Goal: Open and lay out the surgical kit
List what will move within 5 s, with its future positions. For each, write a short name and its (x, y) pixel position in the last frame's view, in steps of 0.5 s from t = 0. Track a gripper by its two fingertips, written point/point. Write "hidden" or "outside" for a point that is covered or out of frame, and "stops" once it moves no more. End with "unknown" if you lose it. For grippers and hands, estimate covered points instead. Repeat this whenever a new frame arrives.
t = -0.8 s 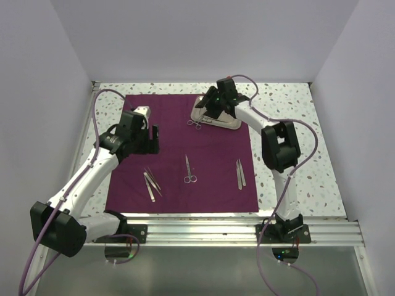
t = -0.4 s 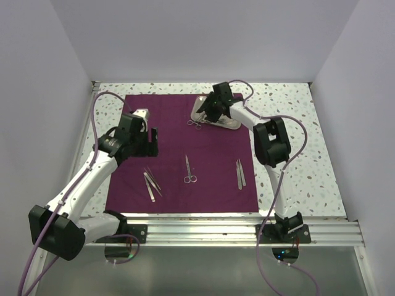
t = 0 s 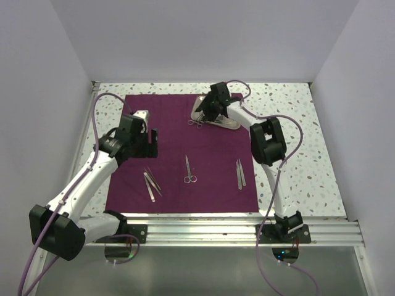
ring-handled steel forceps: (199, 118) (196, 116) (196, 116) (193, 151) (195, 174) (198, 177) stops
robot's left gripper: (139, 151)/(157, 152) (138, 152)/(156, 153) (139, 153)/(157, 154) (141, 150)/(162, 150) (138, 143)/(159, 141) (140, 143)/(161, 141) (177, 109)/(195, 110) (208, 113)/(224, 117) (212, 111)/(228, 116) (210, 111)/(225, 116) (210, 127)/(223, 132)
robot's right gripper: (196, 112)/(203, 118) (193, 115)/(193, 115) (193, 114)/(193, 114) (193, 116)/(193, 116) (192, 173)/(192, 173) (191, 167)/(207, 166) (216, 155)/(233, 155) (242, 171)/(262, 174) (249, 181)/(267, 185) (246, 182)/(263, 185) (240, 179)/(257, 182)

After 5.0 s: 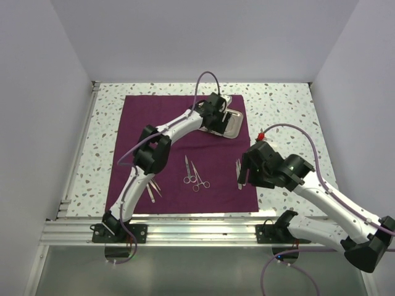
steel surgical scissors: hidden (212, 125) (209, 128) (205, 121) (191, 120) (172, 129) (159, 137) (154, 142) (154, 153) (171, 167) (184, 175)
robot's left gripper: (210, 127)/(223, 132) (211, 128)/(212, 128) (210, 130)/(210, 130) (208, 126)/(208, 126) (195, 116)/(195, 116) (176, 124)/(176, 124) (161, 134)/(161, 134) (155, 139)/(155, 139) (155, 150)/(155, 150) (173, 168)/(173, 168) (183, 175)/(195, 176)
robot's right gripper: (239, 180)/(257, 182) (228, 175)/(245, 175) (221, 173)/(234, 173) (219, 169)/(231, 170) (224, 155)/(236, 157) (221, 122)/(230, 124) (217, 111)/(226, 114) (217, 107)/(226, 109) (219, 105)/(233, 111) (230, 81)/(247, 88) (232, 114)/(250, 120)

